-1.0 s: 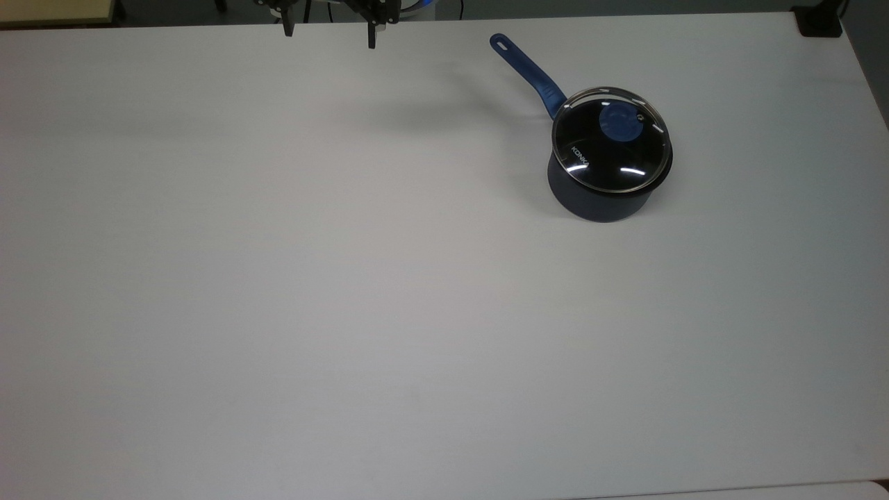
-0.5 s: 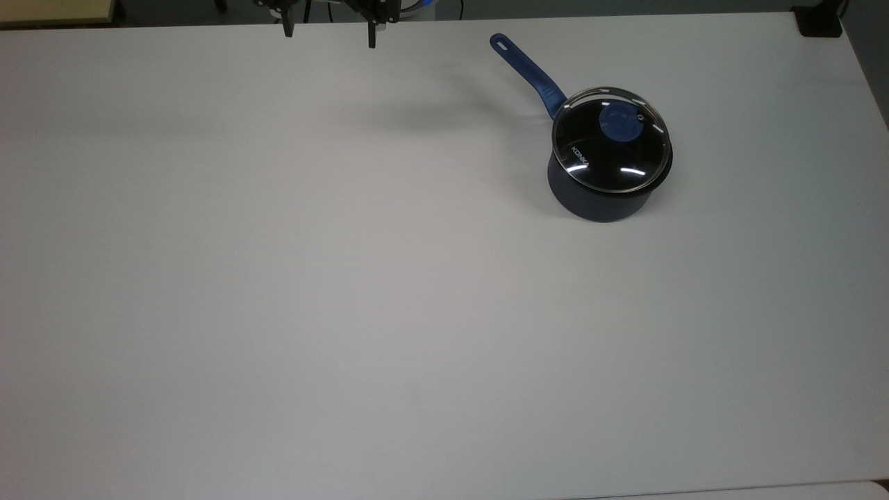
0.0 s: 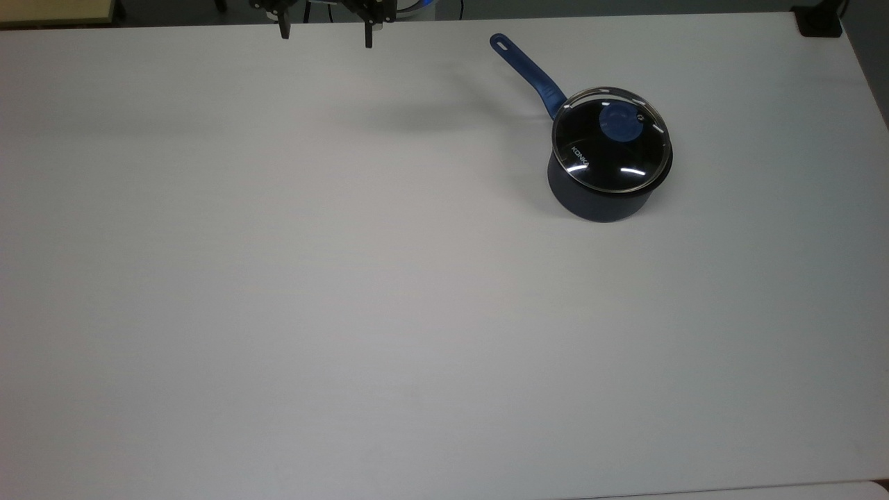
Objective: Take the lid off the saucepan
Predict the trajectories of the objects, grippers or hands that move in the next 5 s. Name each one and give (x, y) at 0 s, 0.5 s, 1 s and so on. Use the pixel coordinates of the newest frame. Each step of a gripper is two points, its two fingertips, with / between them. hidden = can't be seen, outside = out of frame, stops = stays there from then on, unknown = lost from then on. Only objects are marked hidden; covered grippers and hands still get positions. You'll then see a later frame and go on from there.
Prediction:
gripper: (293, 34)/(366, 42) (316, 36)/(391, 41) (379, 37)/(455, 34) (452, 49)/(525, 43) (529, 71)/(595, 59) (585, 102)/(645, 86) (599, 104)/(659, 88) (600, 104)/(661, 87) (601, 103)/(661, 86) (599, 110)/(656, 94) (593, 122)/(647, 108)

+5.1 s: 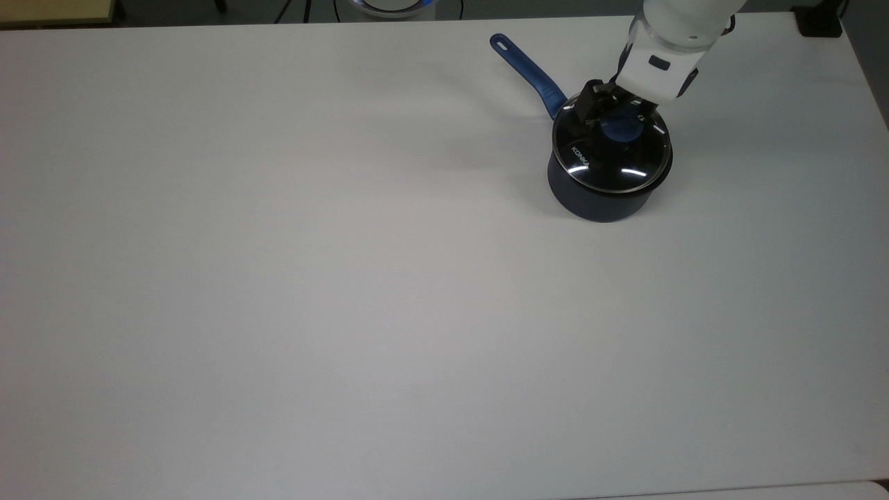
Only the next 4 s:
glass lid with blue knob: (611, 139) (613, 140) (618, 141) (611, 125) (509, 135) (423, 172) (378, 196) stops
gripper: (593, 124)/(645, 110) (601, 126)/(644, 114) (605, 128)/(641, 118) (599, 111)/(638, 101) (491, 116)/(533, 108) (393, 157)/(431, 155) (362, 175)/(399, 176) (343, 174)/(403, 176) (313, 92)/(384, 100)

